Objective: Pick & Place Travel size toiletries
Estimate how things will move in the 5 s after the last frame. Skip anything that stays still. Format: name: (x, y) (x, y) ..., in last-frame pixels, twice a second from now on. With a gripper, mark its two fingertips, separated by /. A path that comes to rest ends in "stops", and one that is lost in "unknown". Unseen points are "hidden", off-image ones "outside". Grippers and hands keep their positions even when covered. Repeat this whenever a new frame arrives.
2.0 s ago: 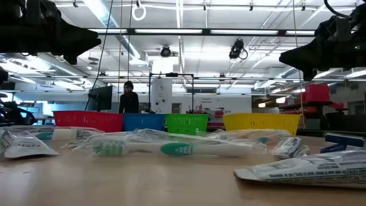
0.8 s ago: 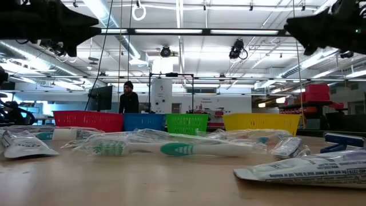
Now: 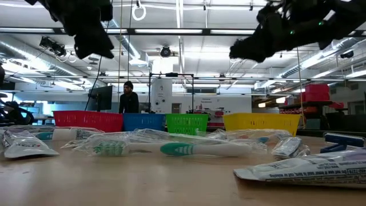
wrapped teal and white toothbrush: (41, 136) (41, 136) (41, 136) (50, 128) (87, 90) (100, 68) (96, 110) (93, 112) stops
red plastic basket: (88, 122) (88, 122) (88, 122) (88, 122) (88, 122) (88, 122) (88, 122) (80, 122) stops
robot's left gripper: (111, 60)/(111, 51) (58, 109)/(62, 105) (49, 136)/(53, 137) (55, 140)/(56, 140) (98, 90)/(99, 90) (107, 72)/(107, 72) (96, 113)/(96, 114) (90, 117)/(93, 118) (96, 102)/(101, 104) (120, 82)/(124, 78) (115, 73)/(118, 66)
robot's right gripper: (229, 53)/(228, 58) (223, 61)/(222, 65) (221, 53)/(220, 54) (221, 55)/(221, 56) (221, 54)/(221, 57) (221, 54)/(221, 57) (221, 54)/(221, 58) (221, 54)/(221, 58) (221, 54)/(221, 58) stops

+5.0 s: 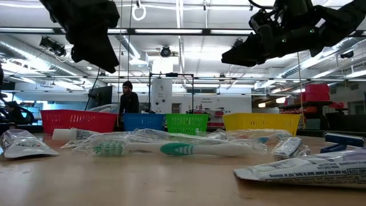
white toothpaste tube with red end: (87, 136) (87, 136) (91, 132) (91, 132) (106, 128) (149, 91) (151, 100) (140, 116) hidden hidden hidden
robot's left gripper: (115, 73)/(118, 66) (89, 118)/(88, 115) (70, 144)/(68, 145) (70, 144)/(68, 145) (87, 139)/(87, 140) (142, 87)/(144, 87) (137, 112)/(139, 112) (135, 122)/(137, 122) (134, 122)/(137, 123) (136, 120)/(140, 120) (147, 74)/(149, 72)
robot's right gripper: (222, 56)/(221, 61) (221, 58)/(222, 62) (221, 57)/(222, 62) (221, 57)/(222, 62) (221, 57)/(222, 62) (221, 55)/(222, 60) (221, 57)/(222, 61) (221, 58)/(222, 62) (221, 58)/(222, 63) (221, 58)/(222, 63) (224, 66)/(224, 70)

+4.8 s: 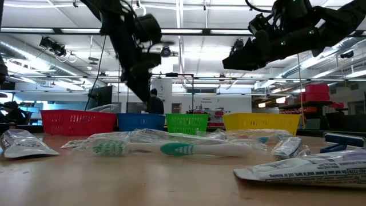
blue disposable razor: (341, 144) (341, 144) (341, 144) (341, 144) (340, 144) (313, 128) (252, 89) (203, 57) hidden hidden hidden
green plastic basket: (187, 125) (187, 125) (187, 125) (187, 125) (187, 125) (187, 125) (187, 125) (188, 125) (190, 125) (194, 124) (195, 123)
dark item in clear wrapper: (290, 149) (290, 149) (290, 149) (290, 149) (290, 149) (287, 149) (280, 149) (274, 149) stops
robot's left gripper: (146, 100)/(149, 99) (136, 58)/(138, 55) (142, 66)/(143, 62) stops
robot's right gripper: (223, 63)/(224, 67) (226, 64)/(224, 69) (257, 50)/(241, 64) (351, 110)/(309, 123) (361, 161)/(320, 155) (334, 154)/(322, 152) (243, 64)/(240, 66) (193, 65)/(195, 67) (181, 102)/(183, 103) (187, 114)/(190, 115) (189, 118)/(193, 120)

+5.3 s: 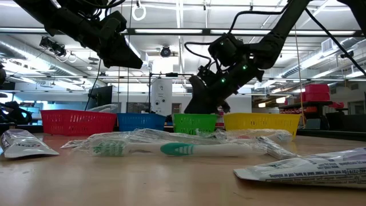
small flat toiletry packet: (217, 139) (217, 139) (217, 139) (217, 139) (217, 139) (217, 139) (217, 139) (224, 110) (237, 77) (252, 101) hidden
robot's right gripper: (185, 111)/(191, 114) (181, 77)/(184, 82) (212, 97)/(209, 103) (229, 103)/(222, 108) (218, 109)/(208, 114) (217, 139)/(206, 138) (215, 147)/(208, 145) (206, 98)/(202, 100) (244, 76)/(243, 77) (252, 105)/(253, 106) (255, 123)/(256, 123)

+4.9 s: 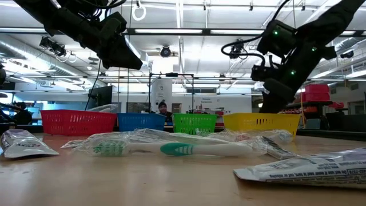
wrapped red and white toothbrush: (241, 138) (241, 138) (241, 138) (241, 138) (241, 138) (241, 139) (229, 106) (202, 46) (187, 26) (184, 29) (184, 30)
robot's left gripper: (141, 67)/(142, 64) (140, 68)/(142, 65) (140, 68)/(142, 65) (140, 68)/(142, 64) (141, 67)/(143, 64) (141, 68)/(142, 64) (141, 68)/(142, 64) (151, 45)/(151, 39) (173, 34)/(172, 24) (185, 27)/(184, 16) (185, 24)/(185, 21)
robot's right gripper: (256, 122)/(257, 122) (255, 129)/(257, 128) (226, 101)/(229, 103) (225, 104)/(221, 107) (216, 122)/(210, 122) (221, 144)/(216, 142) (200, 96)/(199, 96) outside (168, 4)/(168, 6) stops

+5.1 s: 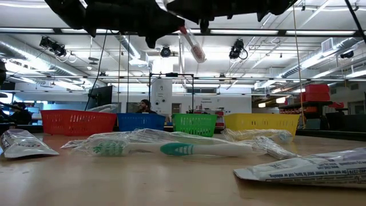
wrapped red and white toothbrush: (184, 30) (178, 46) (152, 65) (109, 80) (92, 92) (91, 102) (92, 106) (93, 111) stops
robot's left gripper: (185, 24)/(185, 22) (182, 39)/(182, 38) (157, 63)/(158, 62) (100, 81)/(101, 81) (92, 97)/(93, 98) (90, 104)/(91, 106) (92, 102)/(95, 106) (132, 86)/(133, 87) (141, 81)/(140, 81) (126, 73)/(122, 69) (86, 95)/(68, 87)
robot's right gripper: (168, 9)/(169, 10) (173, 18)/(175, 23) (203, 35)/(204, 41) (215, 55)/(216, 58) (217, 56)/(217, 59) (217, 56)/(217, 59) (217, 56)/(217, 59) (216, 63)/(218, 65) (212, 60)/(213, 63) (211, 58)/(212, 62) (209, 55)/(210, 60)

